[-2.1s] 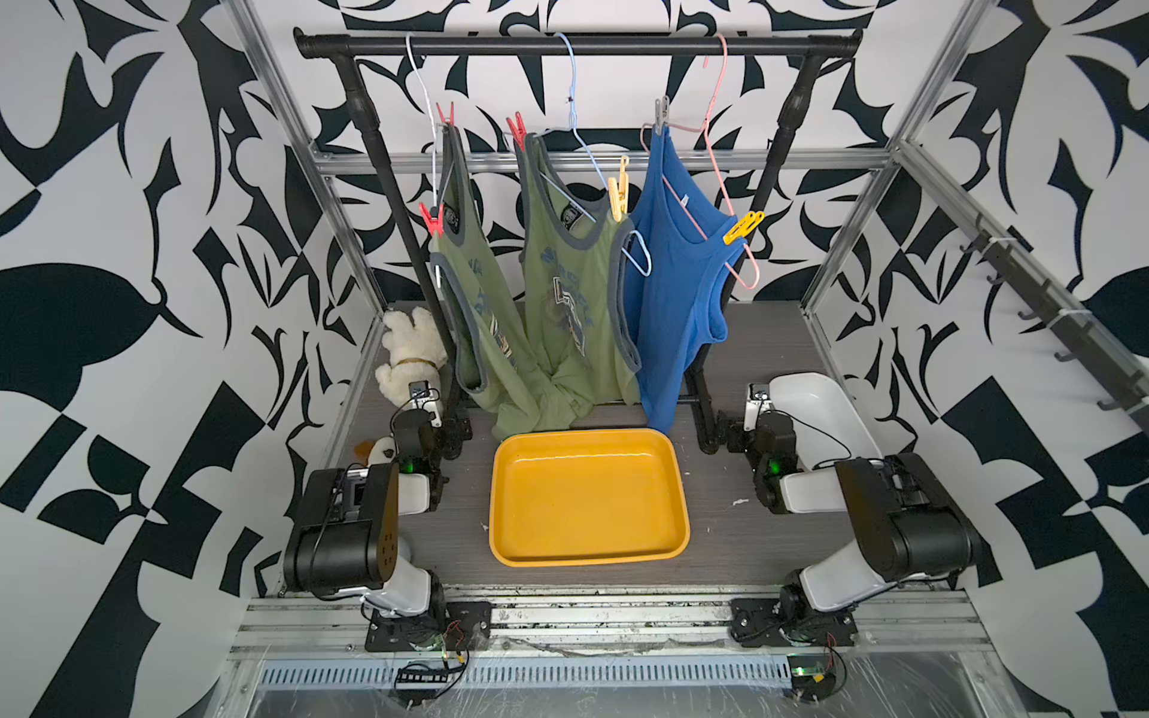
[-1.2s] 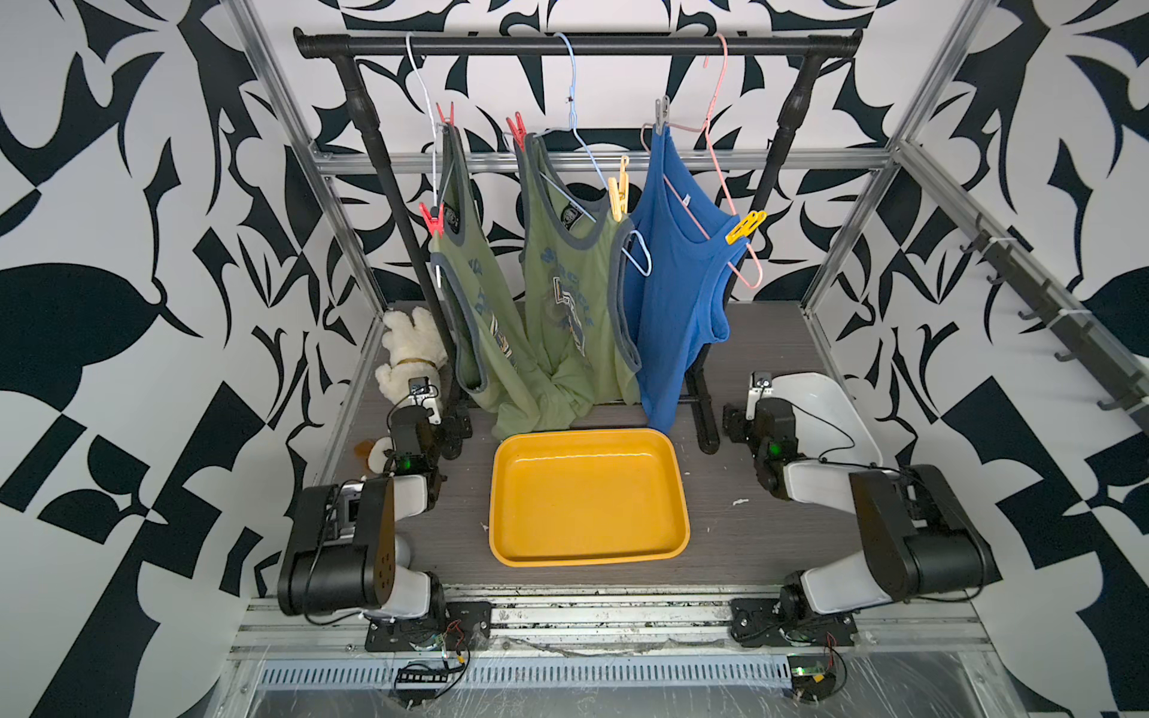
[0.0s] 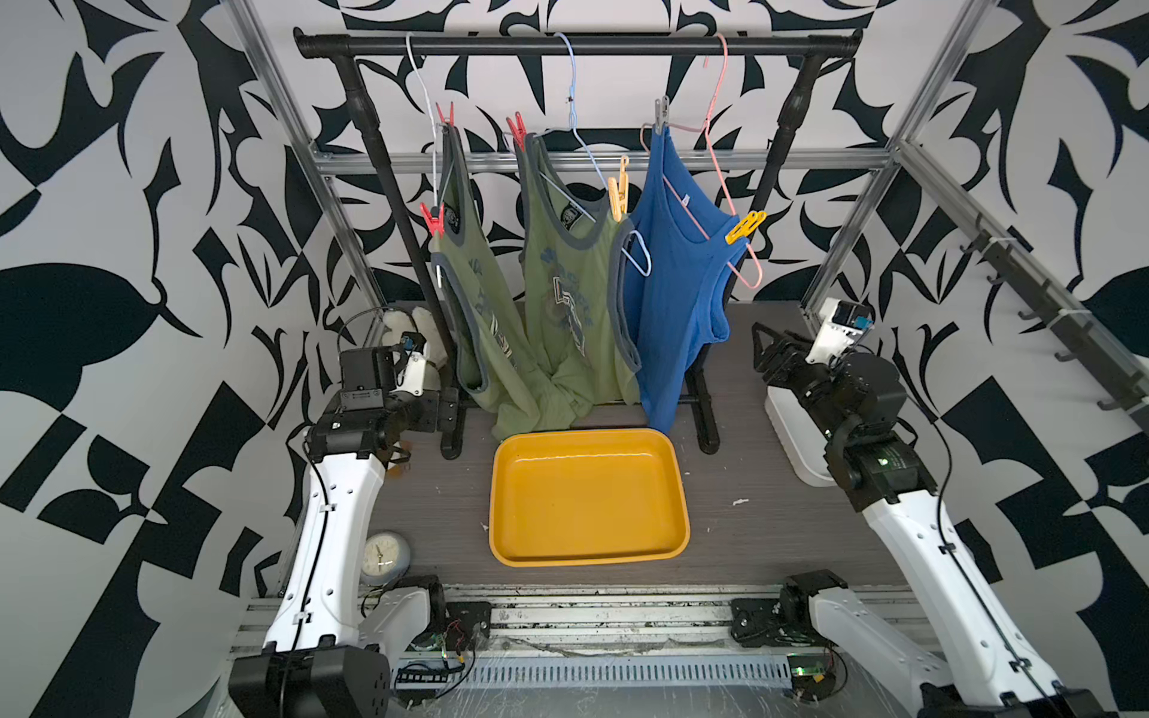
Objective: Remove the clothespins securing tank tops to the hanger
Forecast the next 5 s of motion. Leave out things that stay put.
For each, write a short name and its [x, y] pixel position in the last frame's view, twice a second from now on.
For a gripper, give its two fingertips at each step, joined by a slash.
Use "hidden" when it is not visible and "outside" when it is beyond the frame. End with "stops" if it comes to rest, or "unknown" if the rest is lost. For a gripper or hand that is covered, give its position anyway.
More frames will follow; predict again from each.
blue tank top: [679, 278] [679, 278] [679, 278] [675, 278] [675, 278] [675, 278] [673, 275] [673, 271] [675, 257] [683, 242] [693, 256]
pink wire hanger: [704, 169] [704, 169] [704, 169] [700, 169] [700, 169] [697, 169] [693, 165] [695, 162] [698, 145] [712, 133] [725, 146]
yellow clothespin: [743, 226] [743, 226] [743, 226] [734, 228] [736, 228] [743, 226] [740, 224] [741, 226] [744, 214] [763, 207] [783, 215]
gray clothespin: [661, 115] [661, 115] [661, 115] [666, 115] [666, 115] [648, 115] [643, 111] [648, 106] [652, 87] [661, 68] [667, 81]
robot's left gripper: [404, 393]/[454, 400] [416, 408]/[464, 419] [425, 403]/[471, 414] [429, 402]/[474, 415] [431, 408]/[476, 421] [433, 410]/[477, 424] [434, 409]/[477, 423] [426, 392]/[472, 406] [422, 390]/[470, 403] [418, 385]/[468, 398] [418, 379]/[468, 393]
robot's right gripper: [757, 326]/[782, 332] [793, 280]/[818, 284] [755, 263]/[774, 265] [714, 279]/[730, 278] [713, 265]/[729, 263] [720, 265]/[722, 265] [717, 262]/[718, 262] [720, 259]/[720, 259] [722, 244]/[722, 244] [735, 241]/[735, 241] [750, 253]/[750, 253]

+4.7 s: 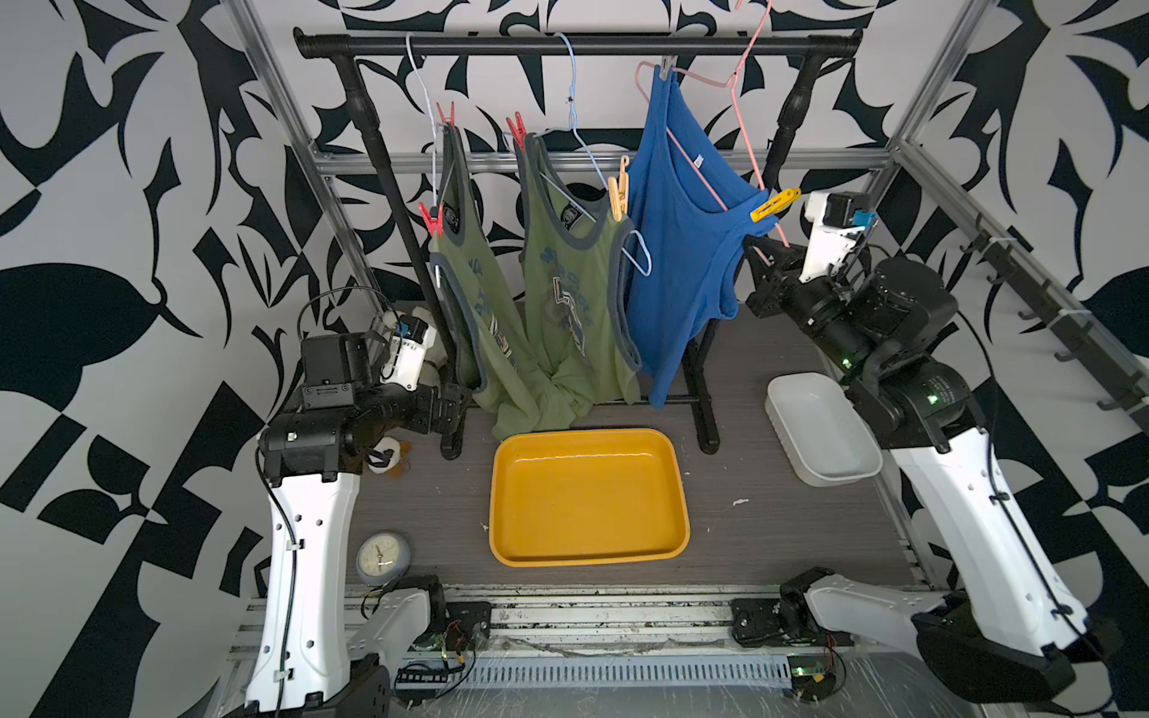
blue tank top: [688, 237] [697, 269] [718, 298] [738, 314] [748, 298] [760, 291] [783, 319] [781, 341] [746, 363] [689, 376] [630, 379]
pink wire hanger: [720, 129] [729, 158] [743, 172] [767, 178] [789, 164] [814, 158] [853, 186] [852, 208] [791, 228] [710, 236] [635, 237]
yellow clothespin: [776, 205] [788, 223] [819, 224] [851, 228] [881, 224] [918, 229] [986, 269] [999, 298] [935, 305] [847, 292] [764, 274]
gray clothespin: [666, 61] [668, 95] [668, 117] [679, 126] [695, 100] [712, 81] [734, 90] [716, 115] [649, 156] [575, 192] [510, 218]
robot's left gripper: [417, 381]/[467, 394] [418, 377]/[468, 391] [417, 375]/[468, 389] [417, 374]/[468, 387] [416, 374]/[467, 387] [415, 364]/[467, 379] [422, 356]/[474, 377] [421, 335]/[475, 367] [413, 300]/[470, 335] [398, 247]/[461, 286] [418, 226]/[471, 263]
robot's right gripper: [746, 239]/[746, 239] [763, 261]/[763, 261] [795, 268]/[795, 268] [817, 270]/[818, 270] [825, 257]/[826, 257] [876, 267]/[876, 267] [942, 306]/[942, 306] [928, 336]/[928, 336] [891, 346]/[892, 346] [798, 332]/[798, 332] [748, 322]/[748, 322]

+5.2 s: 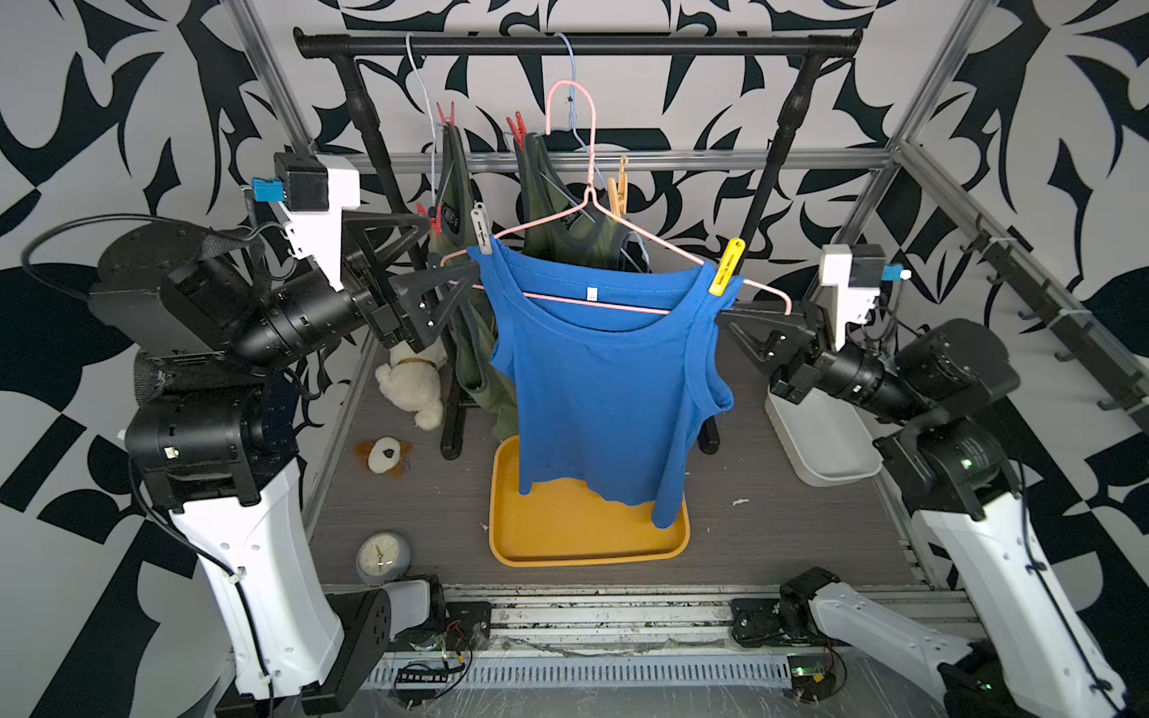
blue tank top: [605, 379] [569, 391] [543, 403] [538, 405] [527, 416] [521, 437] [523, 448] stops
pink wire hanger: [601, 239] [552, 271] [515, 297] [509, 303] [505, 322] [502, 355] [508, 374] [514, 377] stops
yellow clothespin: [727, 266] [669, 279] [627, 293] [620, 294] [618, 305] [613, 335] [619, 360] [625, 369] stops
gray clothespin: [481, 228] [436, 269] [403, 303] [400, 315] [394, 343] [395, 374] [400, 384] [407, 386] stops
robot's left gripper: [427, 221]/[475, 265] [449, 188]/[481, 217] [489, 217]/[503, 241] [501, 240]/[505, 250] [503, 263]/[504, 264] [510, 297]/[510, 298] [518, 316]/[519, 317] [525, 321]/[526, 323] stops
robot's right gripper: [719, 314]/[719, 314] [656, 330]/[656, 330] [631, 335]/[631, 335] [631, 331]/[631, 331] [631, 338]/[637, 322] [669, 353]/[686, 320] [640, 345]/[644, 324] [637, 344]/[637, 326] [632, 340]/[630, 325] [628, 355]/[624, 340] [634, 366]/[628, 345]

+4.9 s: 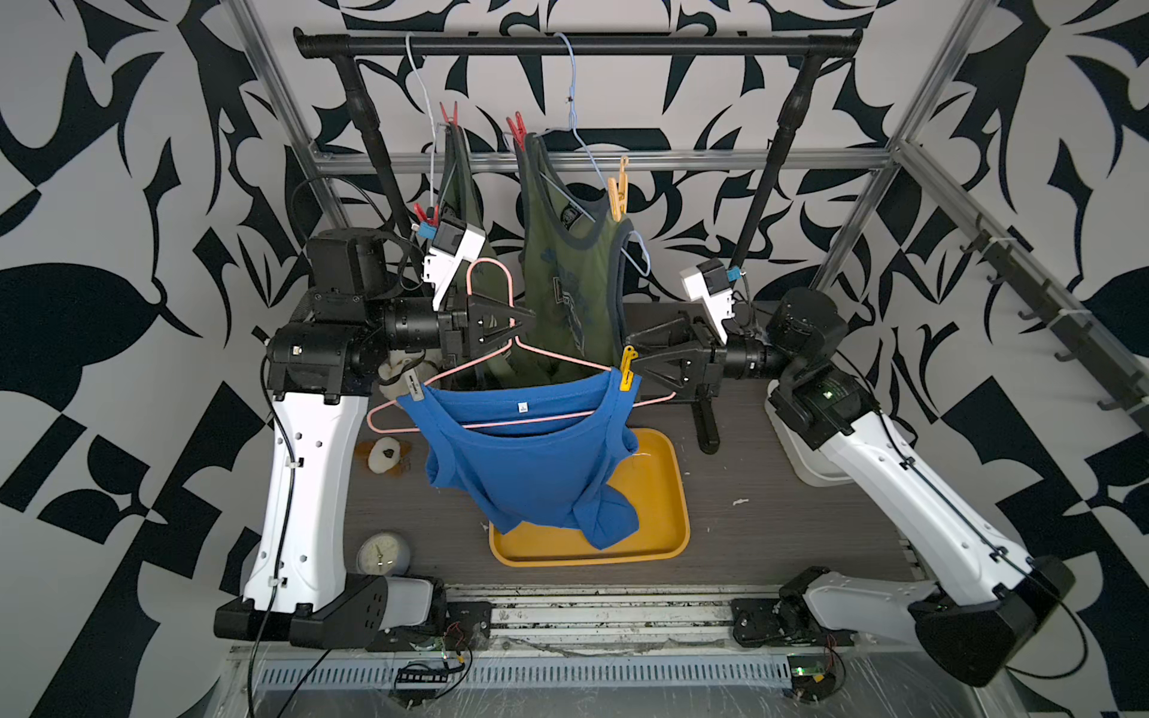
pink wire hanger: [519, 375] [519, 375] [519, 375] [521, 376] [524, 379] [524, 379] [526, 384] [530, 389] [534, 391] [538, 393] [545, 393]
yellow clothespin: [628, 368] [630, 371] [629, 372] [627, 368] [637, 359] [711, 346] hidden hidden hidden [792, 416] hidden
gray clothespin: [415, 384] [415, 384] [415, 384] [417, 385] [422, 388] [422, 388] [425, 393] [430, 395] [434, 395] [440, 394] [450, 390]
robot's left gripper: [533, 321]/[534, 322] [534, 321]/[535, 323] [535, 321]/[535, 323] [537, 322]/[537, 324] [541, 326]/[541, 327] [542, 324]/[543, 326] [546, 331]/[547, 332] [552, 337]/[552, 338] [556, 342]/[556, 343] [562, 341]/[563, 342] [569, 342]/[570, 343]
robot's right gripper: [635, 365]/[628, 345] [623, 365]/[618, 350] [618, 362]/[616, 357] [618, 357]/[617, 354] [632, 341]/[632, 338] [710, 330]/[713, 329] [785, 363]/[789, 364] [805, 397]/[808, 399] [789, 400]/[808, 409] [785, 365]/[797, 372] [662, 365]/[670, 357]

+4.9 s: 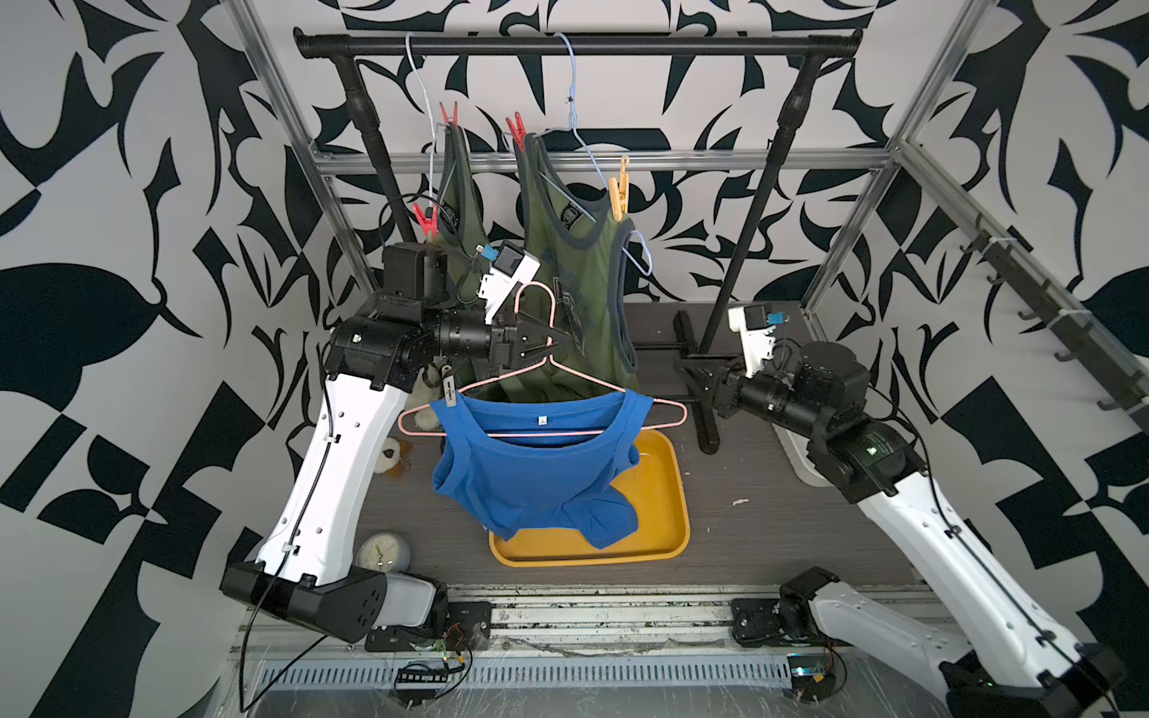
blue tank top: [539, 465] [542, 467] [546, 467] [549, 467] [556, 464] [579, 466] [598, 474] [607, 479] stops
pink wire hanger: [544, 393] [549, 395] [554, 396] [558, 397] [567, 396] [593, 404] [608, 419] [619, 426] stops
gray clothespin: [449, 390] [454, 391] [458, 388] [461, 384] [472, 375] [496, 383] [512, 398] [520, 406] stops
robot's left gripper: [568, 342]/[569, 343] [574, 346]/[575, 347] [582, 345]/[582, 346] [582, 345]/[582, 346] [576, 331]/[580, 347] [528, 360]/[547, 411] [505, 379]/[528, 437] [509, 374]/[529, 425] [520, 382]/[532, 419] [524, 386]/[534, 421] [525, 392]/[532, 417]
robot's right gripper: [677, 364]/[686, 360] [602, 373]/[608, 360] [575, 387]/[579, 371] [564, 379]/[565, 378] [566, 378]/[566, 378] [594, 389]/[594, 388] [608, 405]/[608, 405] [617, 411]/[617, 411] stops

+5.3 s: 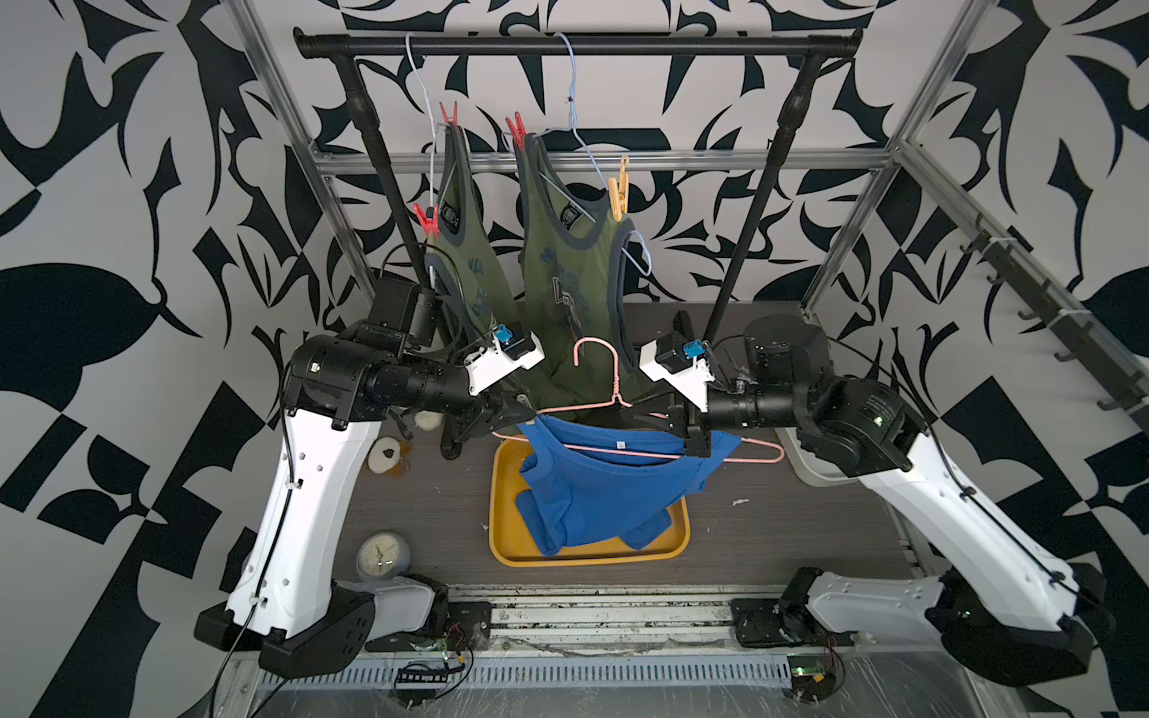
blue tank top: [612, 481] [612, 481] [608, 482] [603, 483] [597, 491] [595, 502] stops
pink wire hanger: [627, 427] [627, 427] [616, 421] [606, 416] [594, 430] [596, 462] [605, 485] stops
gray clothespin: [526, 409] [526, 415] [522, 410] [517, 406] [528, 394] [546, 377] [558, 370] [566, 369] [570, 363] stops
robot's left gripper: [526, 395]/[531, 415] [528, 403]/[530, 409] [527, 402]/[528, 407] [513, 392]/[515, 397] [527, 378]/[529, 383] [545, 360]/[547, 365] [554, 354]/[556, 357] [562, 352]/[563, 355] [567, 346]/[569, 349] stops
robot's right gripper: [623, 411]/[623, 411] [623, 412]/[623, 411] [620, 410]/[620, 410] [611, 392]/[611, 392] [587, 418]/[587, 418] [588, 443]/[592, 437] [601, 404]/[607, 389] [596, 376]/[597, 355] [584, 374]/[580, 354] [571, 373]/[569, 360] [568, 371]/[568, 367]

